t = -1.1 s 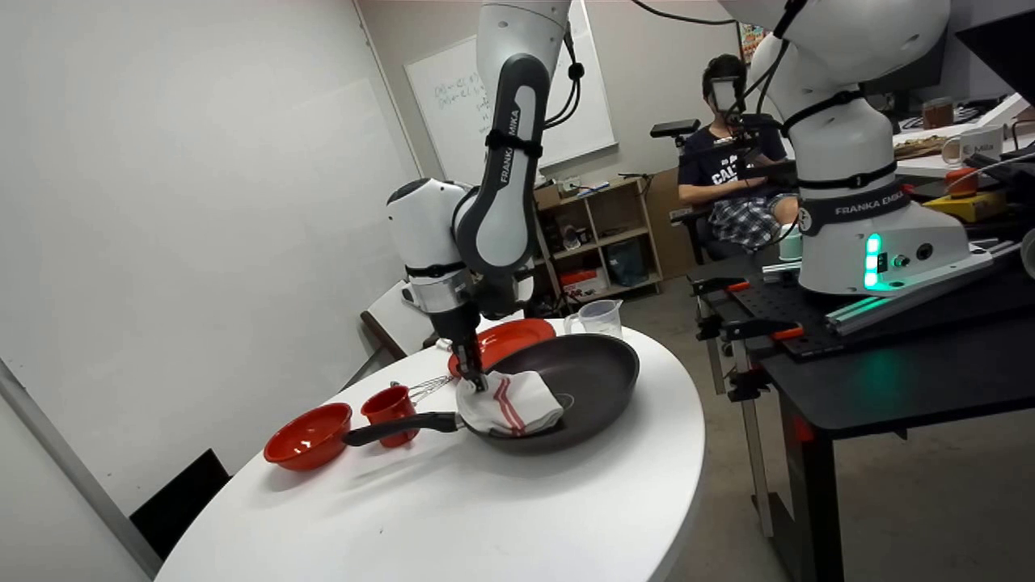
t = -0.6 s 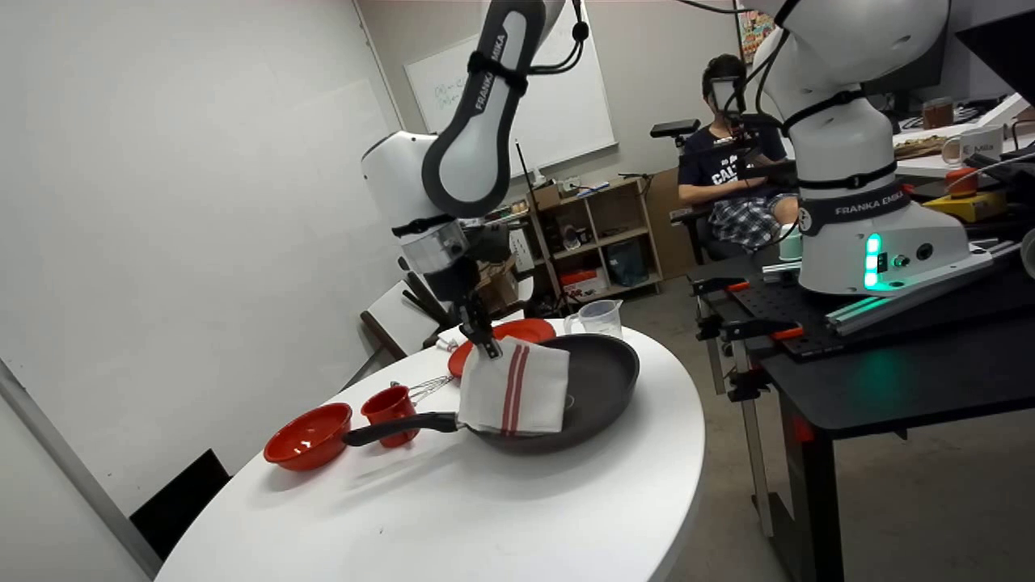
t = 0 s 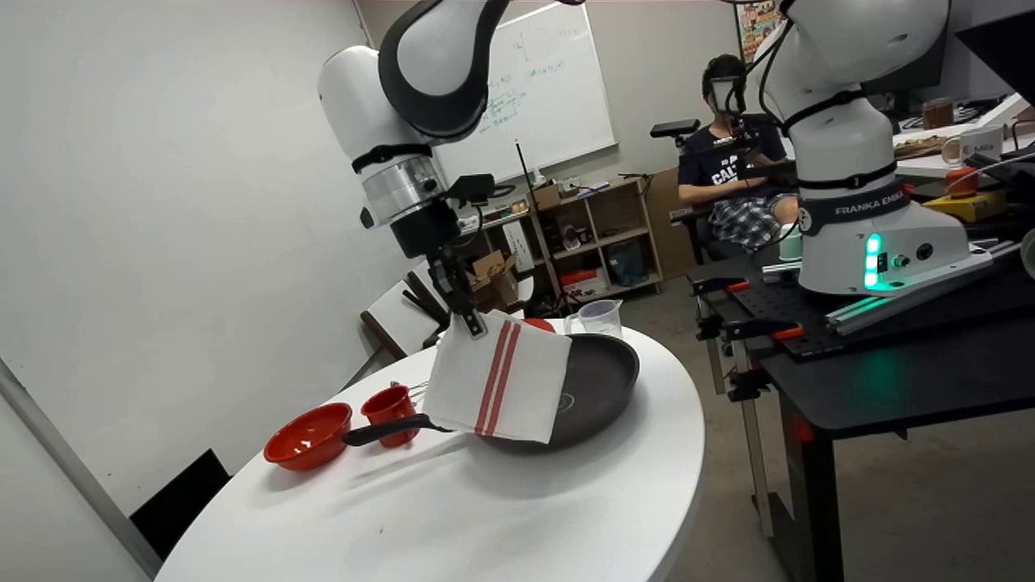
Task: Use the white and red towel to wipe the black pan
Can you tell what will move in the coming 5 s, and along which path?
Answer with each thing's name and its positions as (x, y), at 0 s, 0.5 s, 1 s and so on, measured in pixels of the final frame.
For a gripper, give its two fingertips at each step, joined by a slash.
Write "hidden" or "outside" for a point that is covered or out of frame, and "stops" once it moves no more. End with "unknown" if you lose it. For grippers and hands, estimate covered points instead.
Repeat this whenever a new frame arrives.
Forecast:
white towel with red stripes: (496, 377) (472, 404) (461, 469) (449, 516) (459, 527) stops
gripper: (479, 334)/(478, 337) (454, 357)/(454, 360) (444, 421)/(443, 424) (427, 464)/(425, 468) (442, 480)/(441, 484) (454, 485)/(451, 495) (448, 471)/(437, 505) (414, 419)/(397, 459) (423, 329)/(402, 356) (473, 284)/(453, 302) (525, 254)/(504, 267)

